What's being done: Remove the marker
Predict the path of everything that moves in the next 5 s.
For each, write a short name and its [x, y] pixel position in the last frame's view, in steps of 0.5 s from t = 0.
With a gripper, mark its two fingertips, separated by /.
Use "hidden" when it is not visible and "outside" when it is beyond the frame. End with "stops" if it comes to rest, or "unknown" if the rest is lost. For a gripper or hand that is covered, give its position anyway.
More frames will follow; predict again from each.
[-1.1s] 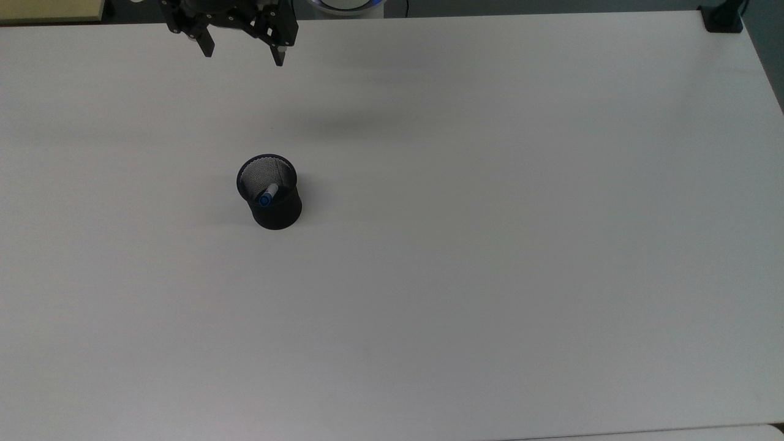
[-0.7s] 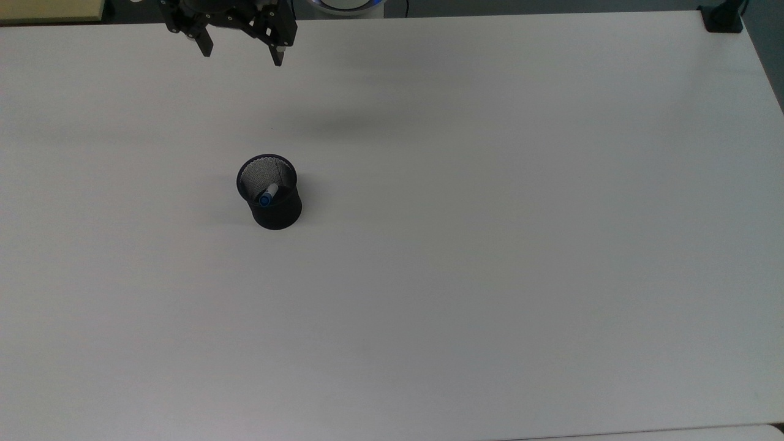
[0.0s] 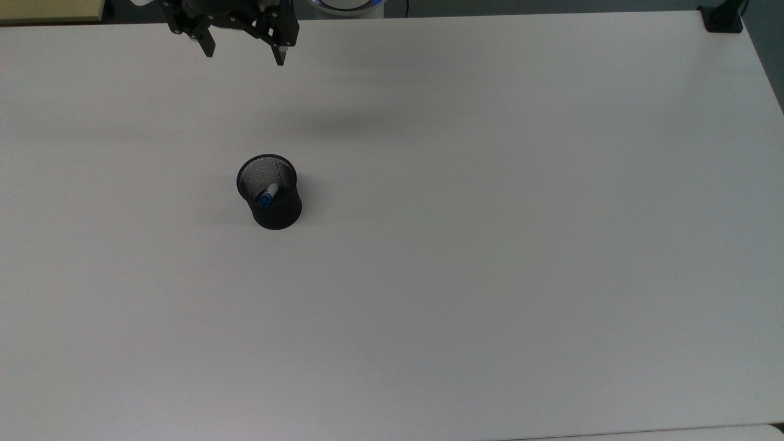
white marker with blue cap: [273, 192] [273, 192] [273, 192] [273, 192] [273, 192] [273, 192] [269, 193] [236, 161] [289, 121] hidden hidden
gripper: [216, 53]/[280, 60] [232, 82]/[295, 86] [216, 126]/[281, 128] [229, 187]/[289, 188] [247, 198]/[288, 198] [262, 202]/[279, 202] [256, 201]/[267, 201] [214, 159]/[227, 160] [326, 120]/[337, 118] [389, 147]/[398, 145] [392, 156]/[404, 153]

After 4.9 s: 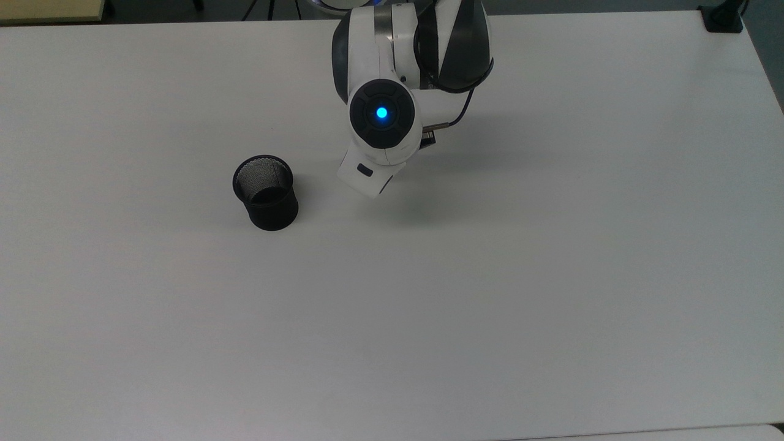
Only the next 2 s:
gripper: [393, 153]/[403, 151] [375, 167]/[423, 159] [330, 128]/[392, 126] [251, 93]/[316, 99] unknown

